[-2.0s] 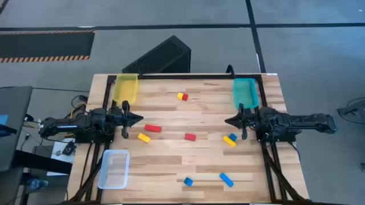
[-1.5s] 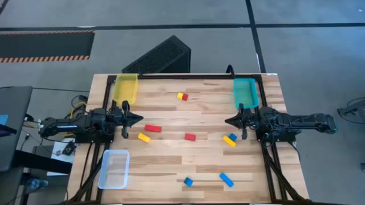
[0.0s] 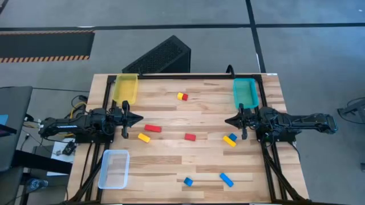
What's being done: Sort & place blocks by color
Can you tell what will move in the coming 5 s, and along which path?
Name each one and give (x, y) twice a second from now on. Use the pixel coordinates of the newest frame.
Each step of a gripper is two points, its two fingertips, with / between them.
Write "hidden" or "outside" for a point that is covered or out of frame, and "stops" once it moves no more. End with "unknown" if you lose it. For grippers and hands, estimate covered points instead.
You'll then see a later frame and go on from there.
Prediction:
robot's left gripper: (144, 118)/(144, 118) (143, 116)/(143, 116) (138, 101)/(138, 101) (137, 98)/(137, 98) (139, 89)/(141, 91) (147, 94)/(150, 95) (157, 111)/(160, 115) (159, 114)/(161, 118) (164, 114)/(166, 119) (172, 111)/(173, 115) (173, 101)/(174, 104)
robot's right gripper: (225, 122)/(225, 121) (225, 121)/(225, 120) (225, 119)/(225, 118) (231, 94)/(231, 93) (211, 96)/(212, 96) (216, 111)/(217, 110) (229, 128)/(231, 126) (225, 144)/(229, 140) (232, 147)/(235, 143) (229, 138)/(239, 134) (232, 138)/(241, 133)

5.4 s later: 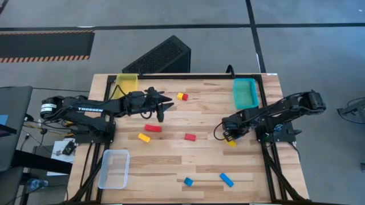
long blue block: (226, 180) (226, 180) (226, 180) (226, 180) (226, 180) (226, 180) (226, 180) hidden hidden (225, 171) hidden
robot's left gripper: (172, 99)/(174, 102) (163, 87)/(166, 90) (157, 78)/(159, 81) (158, 85)/(160, 87) (154, 86)/(157, 87) (155, 97)/(157, 99) (157, 111)/(159, 114) (156, 114)/(158, 118) (156, 119)/(157, 123) (157, 116)/(158, 120) (163, 119)/(164, 123)
robot's right gripper: (234, 136)/(238, 134) (226, 133)/(229, 132) (223, 103)/(227, 101) (239, 88)/(244, 86) (237, 90)/(245, 87) (228, 116)/(235, 112) (226, 161)/(232, 156) (224, 189)/(229, 180) (226, 183)/(231, 175) (231, 180)/(234, 171) (225, 174)/(229, 167)

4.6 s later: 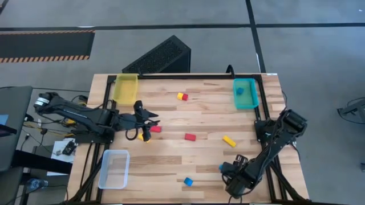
long blue block: (225, 171) hidden hidden (239, 96) (241, 98) hidden (242, 100) stops
blue cube: (188, 182) (188, 182) (188, 182) (188, 182) (188, 182) (188, 182) (188, 182) (188, 182) (188, 181) (191, 176) (171, 197)
robot's left gripper: (159, 116)/(161, 120) (163, 118)/(164, 123) (159, 112)/(161, 116) (151, 108)/(153, 111) (149, 112)/(151, 115) (145, 116)/(147, 119) (151, 114)/(153, 117) (163, 132)/(164, 134) (156, 147)/(156, 148) (157, 141)/(157, 142) (159, 141)/(159, 143)
robot's right gripper: (229, 177)/(232, 168) (227, 172)/(230, 167) (214, 143)/(216, 141) (241, 101)/(243, 100) (242, 92)/(250, 91) (216, 105)/(223, 103) (196, 136)/(202, 132) (190, 173)/(192, 165) (186, 186)/(187, 174) (193, 179)/(194, 172) (203, 160)/(203, 159)

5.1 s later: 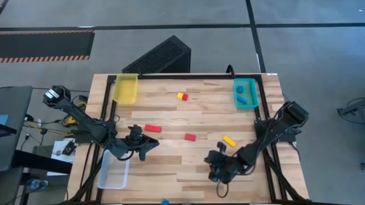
blue cube: (165, 203) (163, 202) (163, 202) (163, 202) (163, 202) (163, 202) (163, 202) (162, 197) (176, 168) (191, 138) (194, 127)
robot's left gripper: (159, 142)/(159, 143) (154, 177)/(154, 179) (162, 189)/(162, 199) (165, 200)/outside (166, 196)/outside (166, 194)/(168, 204) (164, 197)/outside (159, 191)/(160, 197) (166, 169)/(166, 174) (190, 132)/(190, 138) (201, 108)/(201, 113)
robot's right gripper: (204, 163)/(205, 160) (188, 186)/(189, 177) (187, 181)/(190, 173) (191, 187)/(194, 180) (195, 190)/(199, 184) (194, 187)/(197, 181) (194, 187)/(198, 181) (194, 186)/(198, 180) (192, 176)/(196, 171) (203, 133)/(210, 129) (205, 110)/(207, 109)

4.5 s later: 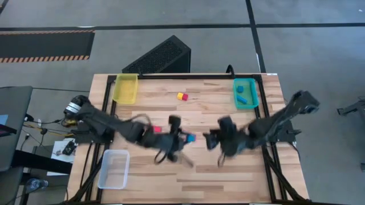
blue cube: (191, 138) (194, 127) (196, 115) (198, 105) hidden hidden hidden hidden (241, 103) stops
long yellow block: hidden hidden hidden (229, 141) (229, 141) (229, 141) (229, 141) (229, 141) (229, 141) (228, 141) (221, 136)
robot's left gripper: (190, 132)/(190, 138) (201, 108)/(201, 113) (201, 106)/(201, 111) (199, 95)/(199, 101) (184, 80)/(186, 89) (175, 83)/(177, 89) (165, 91)/(166, 99) (172, 111)/(173, 119) (171, 120)/(174, 128) (169, 116)/(173, 123) (172, 114)/(177, 116)
robot's right gripper: (203, 133)/(210, 129) (205, 110)/(207, 109) (198, 108)/(199, 106) (199, 101)/(199, 101) (228, 94)/(229, 94) (241, 94)/(247, 95) (230, 88)/(238, 88) (220, 121)/(224, 116) (228, 140)/(234, 134) (225, 144)/(230, 137) (216, 139)/(218, 137)

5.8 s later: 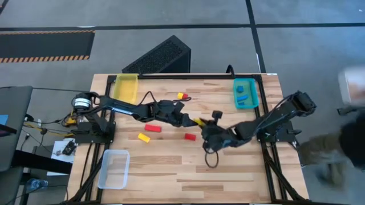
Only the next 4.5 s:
long yellow block: (200, 122) (196, 112) (193, 104) (187, 99) (159, 91) (132, 83) (133, 85) (134, 86) hidden (134, 86)
robot's left gripper: (194, 123)/(198, 123) (196, 106)/(197, 106) (194, 101)/(195, 101) (193, 100)/(193, 100) (160, 86)/(160, 86) (123, 79)/(125, 79) (122, 79)/(127, 80) (128, 81)/(134, 82) (141, 89)/(146, 92) (145, 113)/(149, 117)
robot's right gripper: (198, 124)/(199, 121) (196, 112)/(197, 109) (193, 104)/(194, 101) (191, 102)/(192, 98) (196, 106)/(201, 99) (197, 104)/(202, 98) (195, 104)/(201, 98) (190, 111)/(194, 104) (186, 121)/(190, 114) (169, 139)/(173, 132)

